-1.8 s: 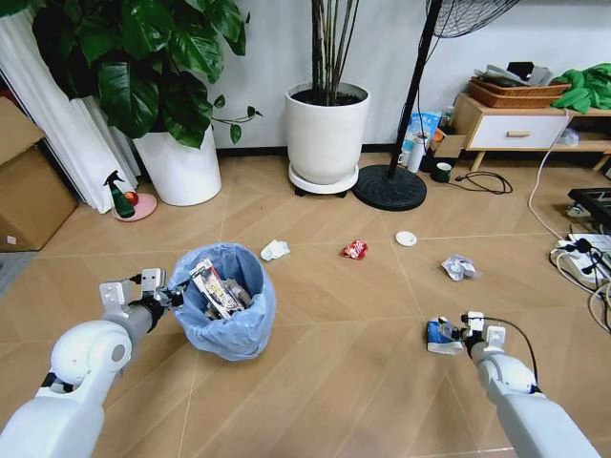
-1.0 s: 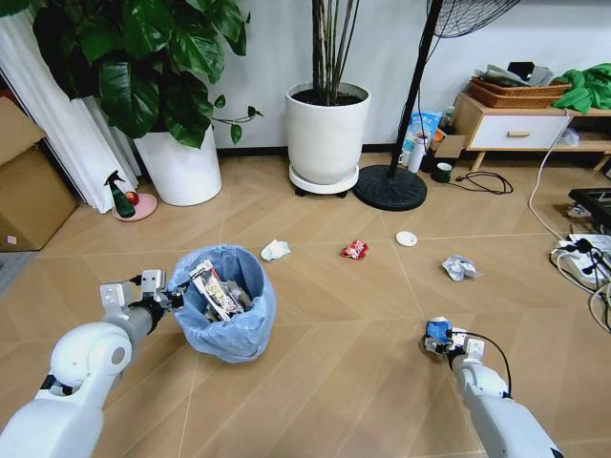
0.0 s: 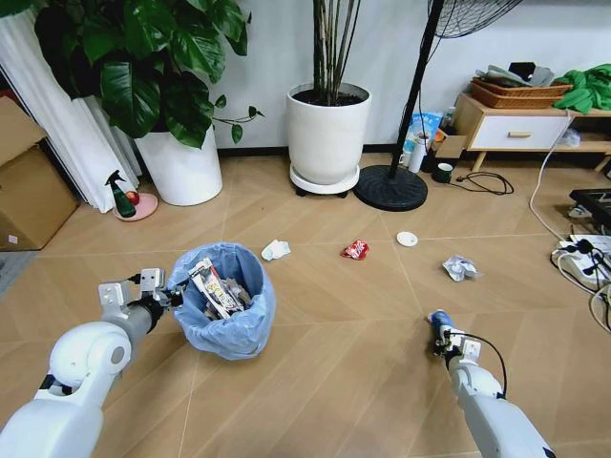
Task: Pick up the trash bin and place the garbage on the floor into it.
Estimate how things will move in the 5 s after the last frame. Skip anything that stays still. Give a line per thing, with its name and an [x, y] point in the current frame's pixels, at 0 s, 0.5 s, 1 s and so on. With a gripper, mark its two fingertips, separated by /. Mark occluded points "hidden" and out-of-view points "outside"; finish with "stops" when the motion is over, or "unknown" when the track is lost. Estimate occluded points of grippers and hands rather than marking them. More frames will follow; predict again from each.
blue and white packet: [441, 326] [444, 325] [427, 269] [371, 213] [284, 222] [222, 237] [207, 276] [223, 291] [232, 301] stops
robot's right gripper: [442, 339]/[437, 338] [441, 337]/[441, 337] [418, 278]/[418, 278] [360, 223]/[360, 223] [272, 229]/[272, 229] [206, 265]/[206, 265] [217, 270]/[206, 278] [238, 244]/[210, 261] [319, 211]/[288, 220] [421, 236]/[387, 240] [463, 261]/[426, 262]

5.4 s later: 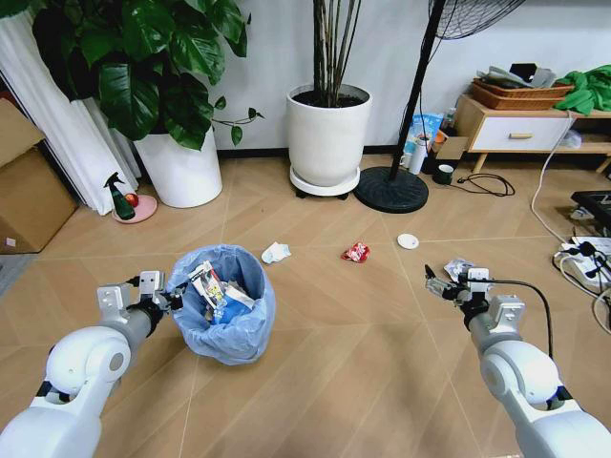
trash bin with blue liner: [222, 304] [222, 303] [222, 302] [222, 302] [220, 301] [214, 300] [207, 300] [201, 299] stops
blue and white packet: [232, 306] [232, 305] [232, 304] [232, 304] [229, 303] [223, 302] [217, 302] [211, 300] stops
pale blue-white crumpled wrapper: [276, 253] [275, 266] [275, 279] [274, 292] [275, 304] [279, 313] [284, 323] stops
red cola label: [356, 253] [358, 267] [361, 280] [364, 293] [370, 304] [377, 313] [384, 323] stops
white round lid: [408, 241] [412, 253] [417, 265] [422, 277] [425, 284] hidden hidden hidden [446, 304] stops
robot's left gripper: [186, 286]/[186, 286] [185, 285]/[185, 285] [185, 284]/[185, 284] [185, 284]/[185, 284] [184, 284]/[184, 284] [176, 285]/[176, 285] [170, 285]/[170, 285] [168, 283]/[168, 283] [159, 281]/[160, 281] [161, 278]/[162, 278] [162, 276]/[162, 276]
robot's right gripper: [466, 266]/[428, 266] [461, 267]/[424, 267] [456, 266]/[419, 266] [453, 265]/[417, 265] [450, 266]/[415, 266] [449, 267]/[413, 267] [424, 265]/[392, 268] [370, 280]/[346, 290] [318, 287]/[297, 300] [301, 305]/[282, 321] [296, 309]/[276, 324]

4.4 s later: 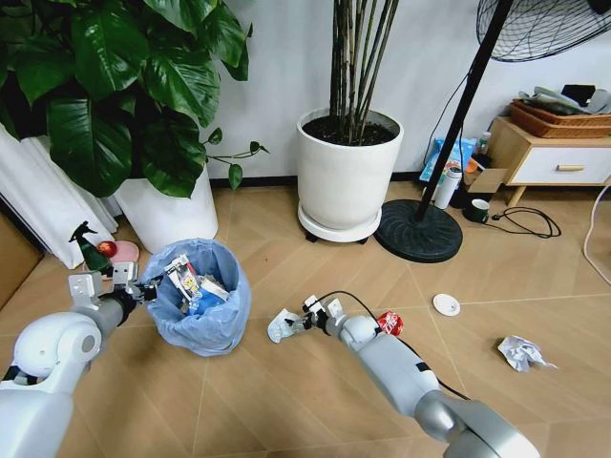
trash bin with blue liner: [198, 297] [198, 296] [199, 294] [200, 292] [200, 292] [201, 292] [206, 297] [217, 299] [224, 295] [225, 292] [225, 289]
blue and white packet: [207, 298] [208, 297] [209, 295] [210, 294] [211, 294] [211, 294] [215, 299] [226, 301] [233, 296] stops
pale blue-white crumpled wrapper: [284, 325] [286, 325] [289, 324] [292, 321] [289, 313] [286, 306] [301, 254] [263, 209] [219, 243] [207, 265] [209, 281]
robot's left gripper: [161, 278]/[161, 278] [162, 276]/[162, 276] [163, 275]/[163, 275] [164, 273]/[164, 273] [163, 273]/[163, 273] [164, 273]/[164, 273] [170, 277]/[170, 277] [183, 281]/[183, 281] [191, 274]/[191, 274] stops
robot's right gripper: [305, 303]/[285, 319] [293, 308]/[273, 324] [305, 312]/[286, 326] [301, 315]/[291, 323] [295, 320]/[295, 320] [289, 306]/[289, 306] [309, 252]/[309, 252] [277, 197]/[277, 197] [225, 240]/[225, 241] [226, 241]/[214, 252] [242, 235]/[217, 258]

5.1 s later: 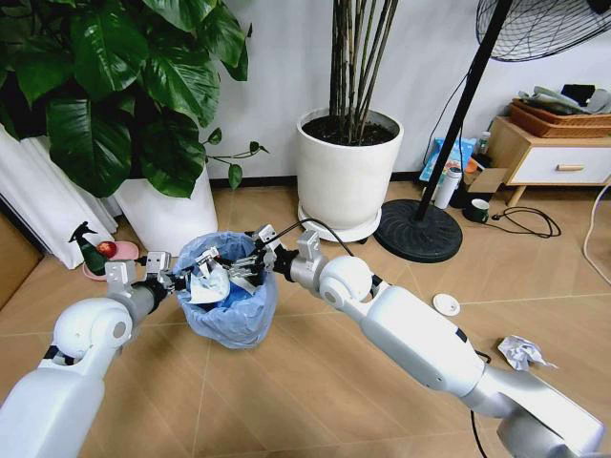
red cola label: hidden hidden [385, 324] [381, 325] [375, 325] [353, 326] [326, 327] [303, 330] [303, 342] [304, 354] [305, 361]
white round lid: [446, 304] hidden hidden hidden hidden hidden [391, 306] [370, 308] [373, 319] [375, 330] [377, 336]
robot's right gripper: [244, 235]/[218, 257] [269, 216]/[241, 234] [340, 217]/[310, 229] [373, 241]/[343, 249] [376, 243]/[346, 251] [379, 244]/[349, 253] [378, 247]/[348, 255] [377, 249]/[347, 257] [376, 250]/[347, 259] [369, 266]/[343, 278] [352, 306]/[334, 326]

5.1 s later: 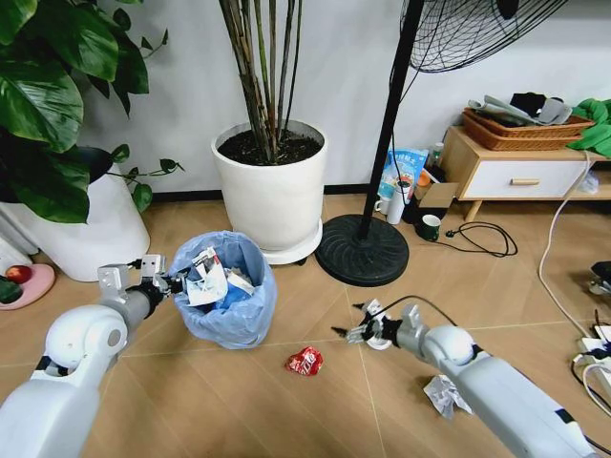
trash bin with blue liner: [223, 289] [222, 290] [221, 290] [220, 289] [220, 287] [221, 286] [221, 287] [221, 288] [220, 294] [241, 289] [248, 287]
blue and white packet: [233, 291] [231, 292] [229, 292] [228, 291] [228, 289] [229, 288] [229, 289] [229, 290] [227, 295] [247, 290] [254, 287]
pale blue-white crumpled wrapper: [207, 284] [205, 284] [203, 285] [202, 283] [203, 281] [203, 281] [203, 281] [202, 282] [201, 286] [223, 281] [231, 277]
red cola label: [305, 361] [305, 361] [305, 361] [304, 360] [304, 359] [308, 353] [312, 324] [316, 295] [325, 231] [274, 213] [248, 242]
robot's left gripper: [189, 271]/[189, 271] [187, 269]/[187, 269] [188, 269]/[188, 269] [186, 267]/[186, 267] [186, 265]/[186, 265] [187, 264]/[187, 264] [188, 264]/[188, 264] [187, 266]/[187, 266] [187, 270]/[188, 270] [210, 264]/[210, 264] [217, 260]/[217, 260]
robot's right gripper: [346, 312]/[329, 332] [333, 330]/[317, 351] [316, 334]/[300, 354] [315, 337]/[298, 357] [312, 342]/[298, 360] [308, 345]/[301, 354] [308, 342]/[305, 345] [315, 286]/[311, 289] [319, 215]/[315, 218] [270, 207]/[265, 211] [246, 233]/[238, 241]

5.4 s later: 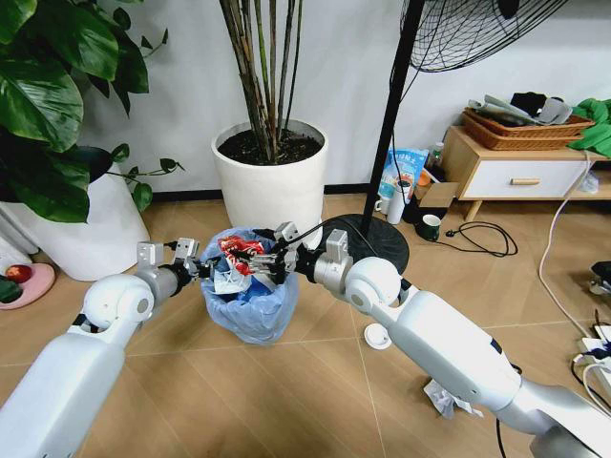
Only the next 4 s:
pale blue-white crumpled wrapper: [233, 276] [232, 278] [227, 280] [221, 284] [222, 286] [223, 288] stops
red cola label: [242, 254] [247, 283] [240, 285] [233, 289] [233, 291] stops
robot's left gripper: [219, 260]/[219, 260] [218, 258]/[218, 258] [212, 259]/[212, 259] [207, 262]/[207, 262] [206, 262]/[207, 262] [208, 264]/[208, 264] stops
robot's right gripper: [253, 233]/[234, 251] [263, 226]/[238, 250] [283, 213]/[257, 233] [366, 218]/[338, 229] [418, 282]/[390, 288] [418, 318]/[391, 322] [396, 330]/[372, 334] [393, 331]/[372, 333] [390, 330]/[378, 331]

